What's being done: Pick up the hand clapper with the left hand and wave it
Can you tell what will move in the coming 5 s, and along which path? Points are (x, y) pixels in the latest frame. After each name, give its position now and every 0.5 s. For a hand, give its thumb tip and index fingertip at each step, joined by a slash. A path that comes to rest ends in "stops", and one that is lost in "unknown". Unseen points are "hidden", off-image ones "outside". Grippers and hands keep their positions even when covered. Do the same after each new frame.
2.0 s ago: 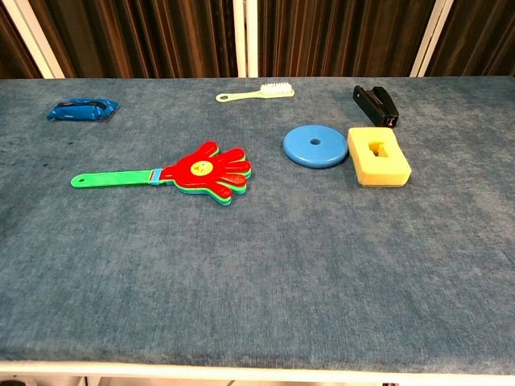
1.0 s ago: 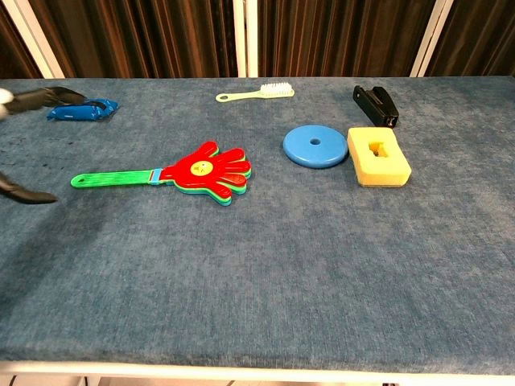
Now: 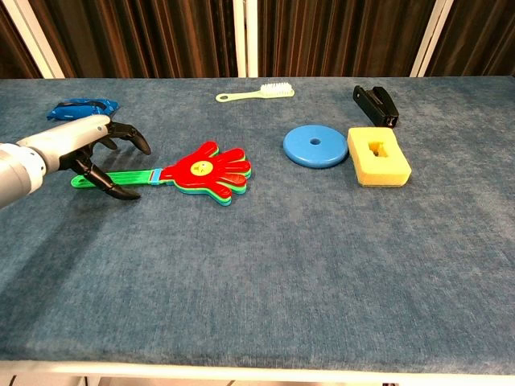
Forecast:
red hand clapper with green handle: (185, 173) (188, 172) (191, 171) (192, 170) (192, 169) (181, 134) (165, 66) hidden hidden hidden (106, 24)
left robot hand: (140, 196)/(150, 154) (155, 184)/(160, 157) (159, 183)/(158, 165) (157, 179)/(159, 163) (157, 184)/(159, 165) (139, 134)/(137, 118) (122, 83)/(118, 66) (84, 23)/(70, 10) (59, 2)/(47, 0) (48, 2)/(37, 0) (71, 52)/(66, 34)

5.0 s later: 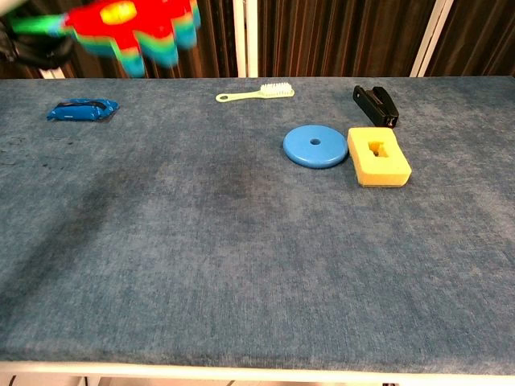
red hand clapper with green handle: (106, 24) (93, 15) hidden (55, 12) (90, 70) (0, 12) (89, 113) (77, 45) (4, 4) (42, 54) (61, 64)
left robot hand: (71, 52)/(66, 34) (64, 53)/(58, 34) (19, 14)/(11, 4) (48, 49)/(43, 29) (71, 90)/(68, 72) (8, 6)/(2, 0) (61, 111)/(66, 87) (65, 74)/(63, 48) (34, 0)/(39, 2) (10, 74)/(4, 55) (44, 92)/(40, 69)

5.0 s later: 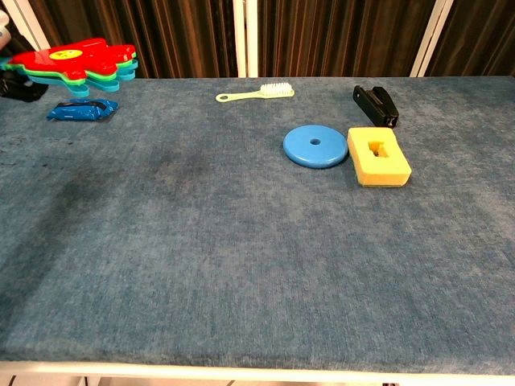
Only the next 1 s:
red hand clapper with green handle: (61, 64) (100, 135) (126, 183)
left robot hand: (44, 92)/(40, 69) (77, 154)/(82, 129) (100, 185)/(117, 101)

